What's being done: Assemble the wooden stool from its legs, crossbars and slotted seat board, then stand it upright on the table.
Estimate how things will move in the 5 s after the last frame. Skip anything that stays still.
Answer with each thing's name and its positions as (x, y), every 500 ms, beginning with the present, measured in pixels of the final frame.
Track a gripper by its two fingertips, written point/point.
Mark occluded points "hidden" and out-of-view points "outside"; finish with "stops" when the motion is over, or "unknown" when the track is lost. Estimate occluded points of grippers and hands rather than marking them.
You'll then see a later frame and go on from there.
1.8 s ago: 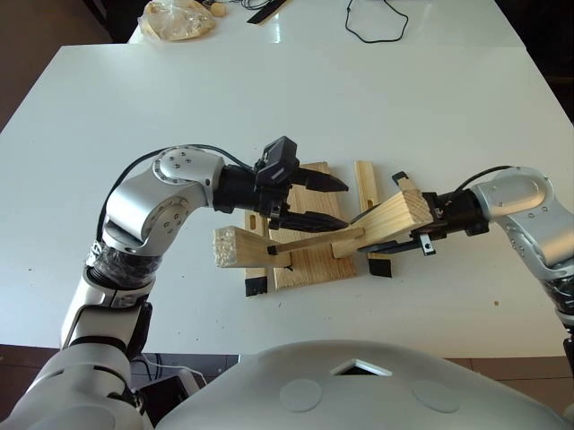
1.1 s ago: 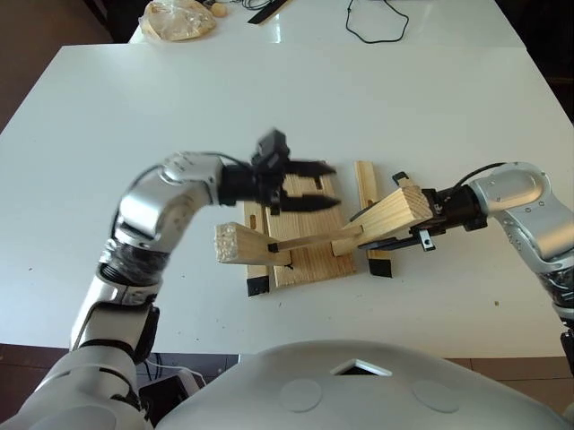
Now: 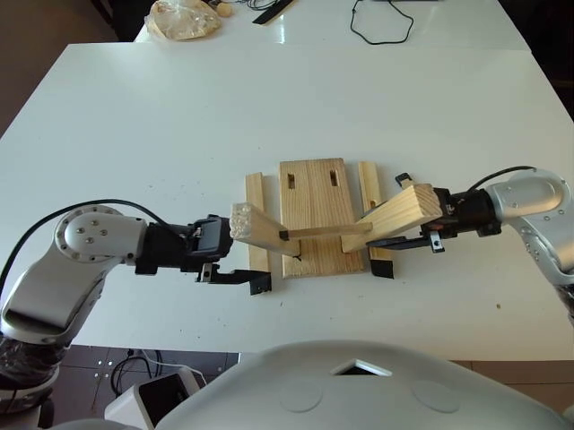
slotted wooden seat board: (319, 217) (317, 213) (314, 211) (305, 214) (305, 211) (305, 210) (305, 210) (305, 210) (305, 210) (310, 209) (313, 205)
wooden leg with rough end: (263, 231) (267, 221) (265, 215) (251, 223) (251, 219) (251, 216) (252, 215) (252, 215) (252, 215) (267, 217) (296, 214)
wooden leg: (393, 218) (387, 207) (383, 202) (373, 209) (372, 205) (371, 203) (371, 203) (371, 203) (371, 203) (383, 195) (391, 175)
wooden crossbar: (326, 231) (325, 222) (323, 218) (310, 225) (310, 221) (310, 219) (310, 219) (310, 219) (310, 219) (323, 215) (342, 202)
wooden leg with black tip: (257, 232) (257, 232) (257, 232) (256, 232) (255, 230) (253, 226) (244, 218) (233, 212) (229, 214) stops
wooden leg with black tip: (375, 219) (375, 219) (375, 219) (375, 219) (375, 219) (375, 219) (389, 216) (417, 214) (423, 217) stops
wooden crossbar with black tips: (420, 202) (420, 202) (420, 202) (420, 202) (420, 202) (420, 202) (421, 201) (429, 200) (436, 199) stops
left gripper: (269, 231)/(270, 274) (273, 223)/(276, 265) (275, 216)/(278, 261) (269, 217)/(271, 269) (262, 211)/(265, 268) (253, 206)/(258, 265) (233, 204)/(243, 256) (208, 201)/(223, 247) (208, 188)/(226, 234) (248, 187)/(266, 236) (283, 188)/(296, 240)
right gripper: (361, 217)/(366, 244) (358, 208)/(363, 234) (354, 204)/(359, 230) (347, 209)/(352, 237) (362, 204)/(365, 237) (368, 204)/(368, 236) (380, 206)/(377, 233) (415, 204)/(409, 230) (413, 209)/(408, 237) (386, 247)/(388, 280) (373, 259)/(377, 292)

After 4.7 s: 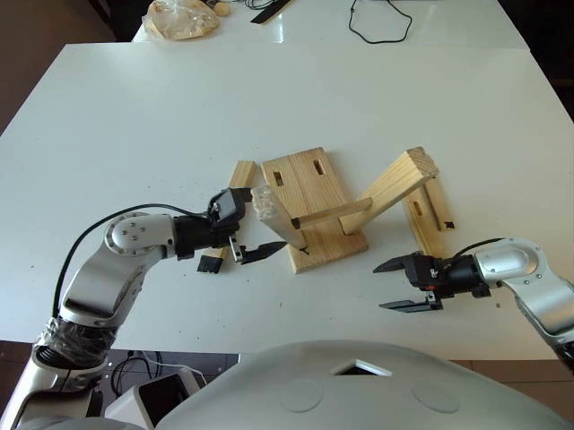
slotted wooden seat board: (313, 208) (313, 203) (313, 197) (313, 196) (312, 200) (311, 207) (310, 214) (312, 219) (319, 216) (326, 214) (327, 213)
wooden leg with rough end: (277, 219) (309, 212) (340, 205) (346, 203) (360, 196) (384, 184) (383, 158) (378, 135) (374, 128) (371, 121) (370, 119)
wooden leg: (390, 190) (392, 165) (393, 139) (394, 134) (379, 128) (356, 116) (318, 116) (286, 117) (283, 119) stops
wooden crossbar: (332, 213) (349, 195) (365, 177) (369, 174) (366, 168) (361, 158) (345, 148) (330, 140) (328, 137) stops
left gripper: (272, 191)/(288, 243) (290, 186)/(302, 238) (309, 181)/(316, 233) (281, 144)/(291, 192) (268, 135)/(277, 180) (271, 157)/(272, 205) (289, 166)/(296, 217) (303, 174)/(316, 226) (291, 180)/(303, 229) (278, 185)/(290, 232) (259, 188)/(281, 231)
right gripper: (373, 271)/(378, 305) (373, 251)/(375, 283) (373, 232)/(372, 260) (364, 238)/(364, 268) (366, 226)/(362, 255) (375, 204)/(366, 230) (375, 174)/(363, 200) (373, 152)/(360, 178) (373, 162)/(360, 187) (372, 173)/(359, 197) (411, 182)/(404, 193)

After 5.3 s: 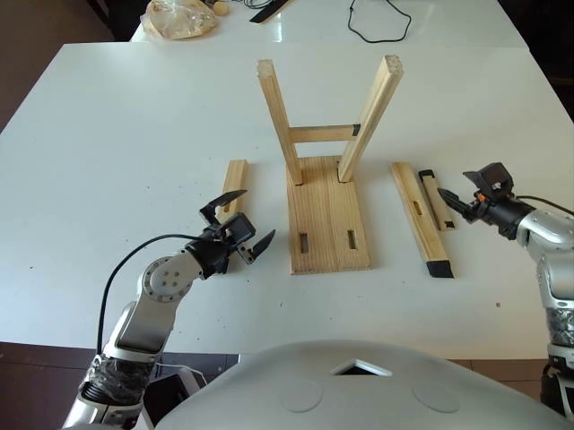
wooden crossbar with black tips: (437, 199) (437, 199) (438, 201) (445, 190) (454, 126) (421, 77) (345, 154) (339, 169) (329, 181) (265, 195) (223, 196)
left gripper: (248, 190)/(275, 229) (240, 189)/(274, 224) (236, 189)/(272, 221) (239, 179)/(272, 206) (252, 148)/(283, 177) (294, 106)/(322, 149) (361, 128)/(370, 189) (354, 150)/(364, 185) (347, 163)/(352, 186) (278, 180)/(283, 200) (235, 184)/(238, 202)
right gripper: (440, 188)/(438, 189) (436, 203)/(434, 205) (434, 215)/(431, 218) (448, 202)/(442, 205) (461, 138)/(453, 147) (439, 94)/(434, 114) (376, 165)/(379, 192) (366, 176)/(368, 203) (360, 186)/(361, 213) (367, 171)/(367, 198) (367, 176)/(365, 201)

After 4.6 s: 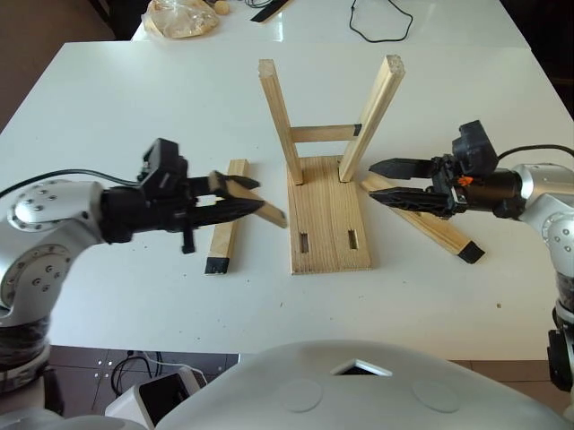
wooden leg with black tip: (227, 216) (227, 216) (232, 217) (231, 244) (232, 249) (233, 259) (234, 260) (236, 259) (237, 258) (237, 258) (233, 255)
wooden crossbar with black tips: (248, 199) (214, 195) (214, 198) (215, 220) (219, 227) (218, 237) (219, 237) (219, 235) (220, 235) (221, 232) (221, 228)
left gripper: (260, 185)/(265, 203) (225, 184)/(229, 201) (228, 189)/(229, 207) (230, 212)/(230, 228) (233, 222)/(233, 239) (232, 236)/(234, 255) (233, 206)/(238, 232) (234, 169)/(243, 203) (258, 177)/(267, 210) (282, 207)/(291, 244) (277, 269)/(284, 307)
right gripper: (369, 168)/(369, 194) (366, 179)/(363, 203) (364, 185)/(360, 210) (362, 190)/(359, 214) (361, 194)/(358, 218) stops

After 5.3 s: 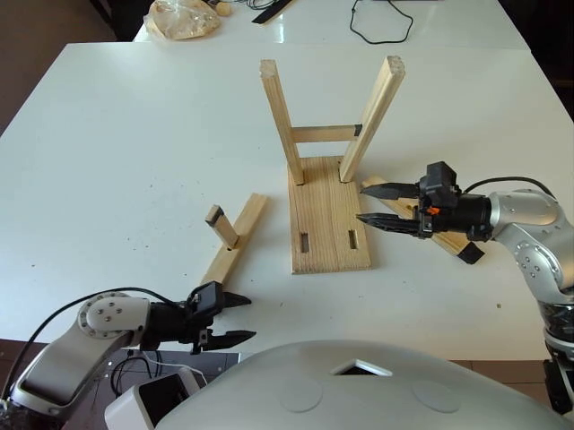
wooden leg with black tip: (229, 251) (224, 247) (222, 245) (222, 244) (215, 222) (246, 141) (330, 140) (357, 154) (365, 149) (377, 150) (413, 185)
wooden crossbar with black tips: (222, 227) (215, 221) (211, 219) (212, 219) (196, 195) (151, 110) (207, 102) (241, 123) (255, 125) (280, 136) (342, 187)
left gripper: (251, 302)/(257, 333) (216, 260)/(226, 290) (198, 236)/(212, 264) (202, 239)/(216, 263) (193, 226)/(208, 244) (208, 175)/(227, 200) (264, 180)/(283, 217) (288, 189)/(305, 227) (291, 185)/(305, 222) (285, 181)/(299, 218) (265, 187)/(283, 221)
right gripper: (360, 191)/(356, 216) (361, 191)/(357, 216) (361, 193)/(357, 217) (360, 195)/(355, 219) (361, 192)/(356, 217) (360, 173)/(358, 208) (348, 161)/(344, 211) (333, 168)/(324, 214) (333, 169)/(322, 204) (345, 172)/(336, 198) (386, 193)/(384, 217)

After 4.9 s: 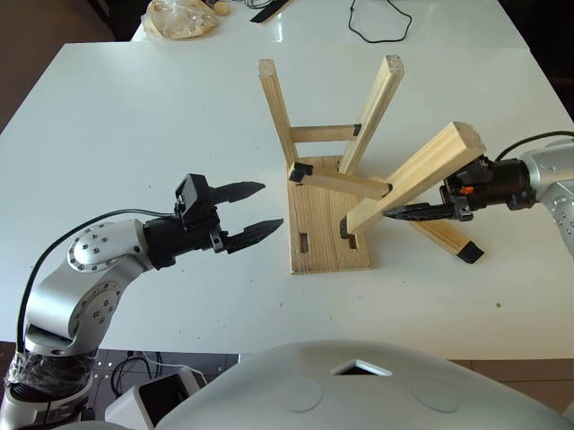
wooden leg with black tip: (412, 180) (413, 199) (410, 206) (405, 210) (402, 214) stops
wooden leg with black tip: (421, 219) (422, 218) (421, 218) (421, 219) (421, 219) (421, 219) (422, 220) (423, 220) (443, 116) (401, 68) (318, 90)
wooden crossbar with black tips: (340, 181) (346, 205) (344, 216) (340, 219) (337, 221) (335, 223) stops
left gripper: (265, 185)/(283, 220) (266, 190)/(284, 223) (265, 192)/(283, 224) (262, 200)/(280, 232) (259, 213)/(277, 243) (256, 217)/(274, 246) (251, 217)/(270, 244) (247, 216)/(266, 243) (291, 118)/(321, 163) (341, 62)/(375, 126) (375, 64)/(407, 143)
right gripper: (384, 189)/(382, 213) (389, 205)/(388, 227) (384, 212)/(383, 235) (396, 210)/(394, 236) (423, 203)/(417, 236) (436, 205)/(429, 238) (441, 214)/(431, 240) (446, 222)/(434, 242) (461, 134)/(448, 171) (448, 102)/(436, 151) (413, 135)/(406, 186)

